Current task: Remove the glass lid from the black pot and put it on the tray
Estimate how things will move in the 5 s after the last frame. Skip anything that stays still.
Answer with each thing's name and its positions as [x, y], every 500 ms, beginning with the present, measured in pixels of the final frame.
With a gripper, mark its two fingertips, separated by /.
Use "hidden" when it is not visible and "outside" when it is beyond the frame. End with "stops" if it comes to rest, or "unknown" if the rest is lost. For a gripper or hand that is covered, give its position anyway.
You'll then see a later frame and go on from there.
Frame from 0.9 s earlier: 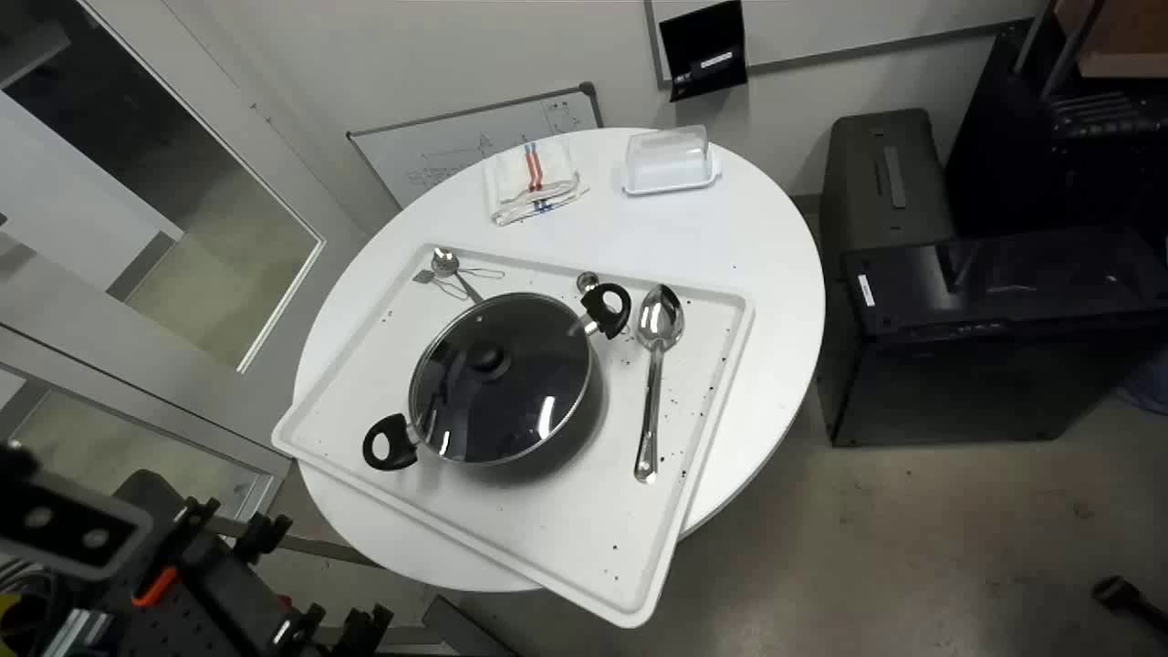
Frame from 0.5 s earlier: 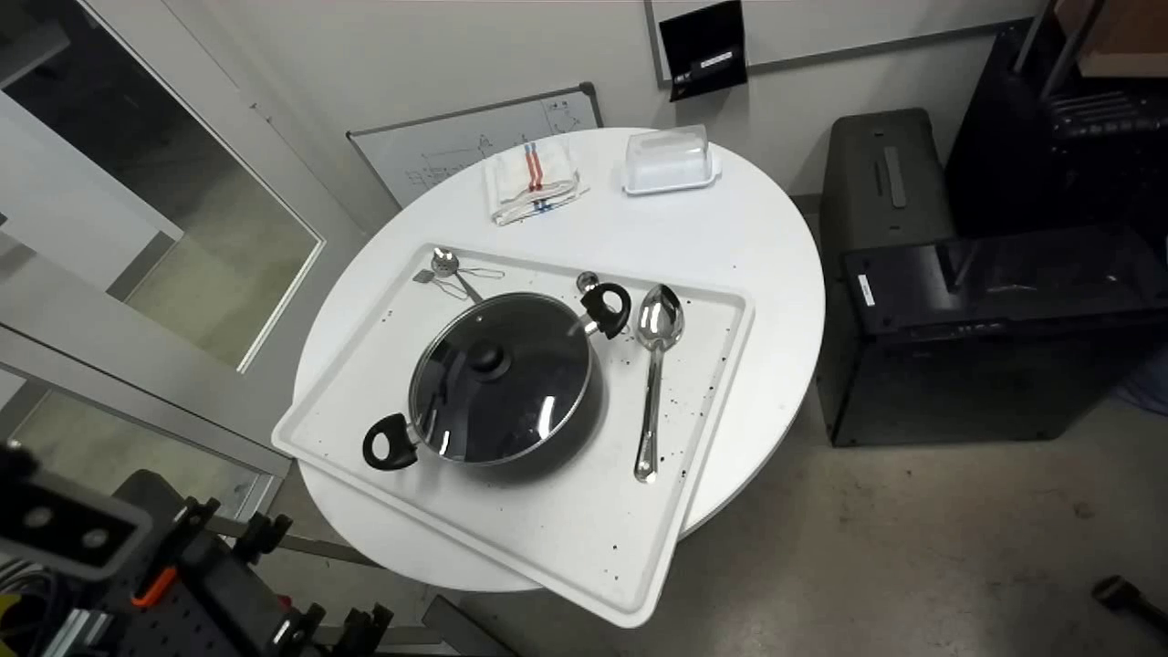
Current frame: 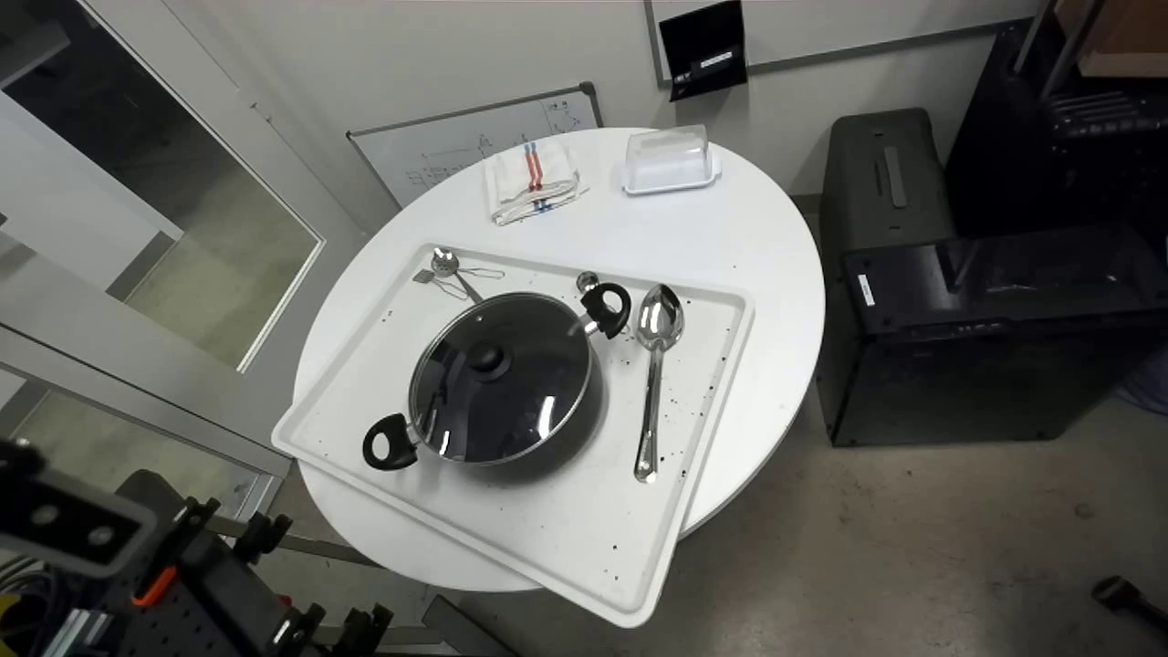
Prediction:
glass lid with black knob: [500, 376] [500, 376] [500, 376] [500, 376] [500, 376] [500, 376] [501, 376] [504, 375] [502, 371] [485, 359] [444, 349]
gripper: [121, 555]/[38, 506] [259, 484]/[160, 466] [392, 413]/[299, 413] [449, 389]/[371, 389] [492, 364]/[423, 367] [524, 361]/[459, 365] [525, 353]/[469, 361] [511, 355]/[478, 359] [511, 353]/[478, 357] [493, 333]/[459, 338] [452, 328]/[419, 337]

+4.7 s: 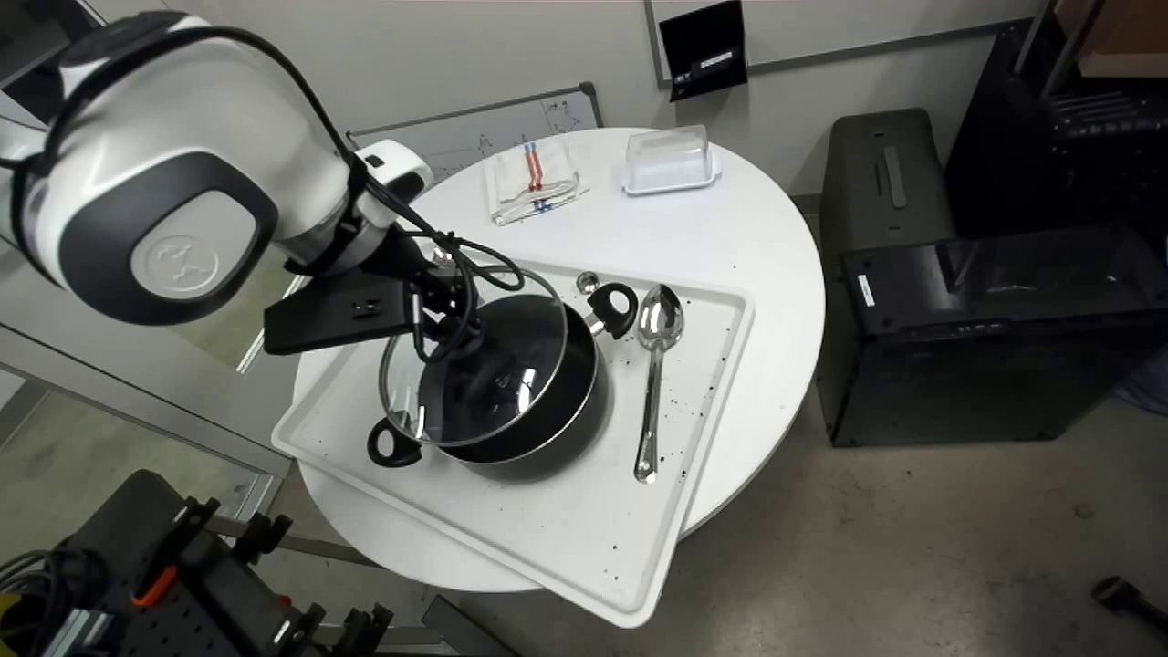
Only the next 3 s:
glass lid with black knob: [473, 352] [419, 347] [399, 349] [394, 354] [390, 360] [399, 366] [402, 370]
gripper: [477, 331]/[443, 337] [423, 323]/[391, 335] [366, 314]/[338, 331] [360, 325]/[334, 343] [378, 335]/[354, 352] [399, 345]/[376, 361] [401, 341]/[372, 361]

